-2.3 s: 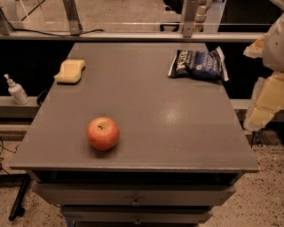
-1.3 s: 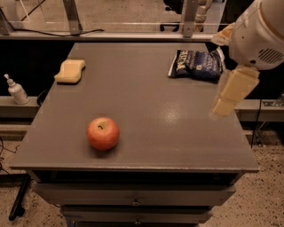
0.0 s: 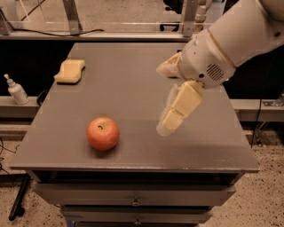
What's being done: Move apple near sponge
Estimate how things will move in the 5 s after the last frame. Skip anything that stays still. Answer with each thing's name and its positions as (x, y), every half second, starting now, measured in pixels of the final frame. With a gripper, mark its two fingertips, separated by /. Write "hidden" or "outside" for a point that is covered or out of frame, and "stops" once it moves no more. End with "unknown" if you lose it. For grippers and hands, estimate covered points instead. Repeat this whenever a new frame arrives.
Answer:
red apple: (103, 134) (103, 134) (103, 134) (103, 134) (103, 134) (103, 134) (104, 132) (107, 127) (119, 100) (113, 96) (97, 85)
robot gripper: (162, 133)/(158, 70) (135, 153)/(137, 89) (110, 162)/(120, 97) (102, 159)/(117, 96) (98, 160)/(116, 100) (94, 159)/(112, 107) (95, 152)/(109, 113) (99, 141)/(109, 113) (110, 113)/(121, 87) (104, 109)/(115, 84) (89, 97)/(100, 74)

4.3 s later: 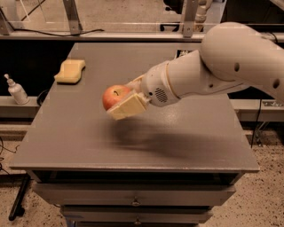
red apple: (118, 100) (102, 89) (88, 74) (83, 65) (80, 65) (79, 69) (76, 71) (79, 70) (81, 65) stops
yellow sponge: (70, 71) (70, 71) (70, 71) (70, 71) (70, 71) (68, 70) (63, 67) stops
robot gripper: (109, 113)/(120, 88) (94, 101)/(105, 77) (81, 86)/(92, 63) (76, 76)/(87, 55) (73, 76)/(84, 57) (72, 80)/(82, 61) (70, 82)/(80, 63) (72, 81)/(82, 62) (74, 76)/(84, 57) (73, 76)/(85, 53) (70, 84)/(85, 52)

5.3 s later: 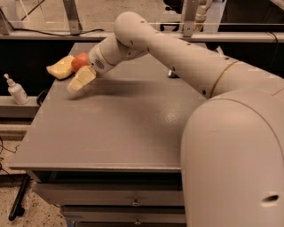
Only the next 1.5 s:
robot gripper: (69, 90)/(85, 53) (72, 91)/(88, 54) (85, 81)/(100, 47) (96, 72)/(111, 39)

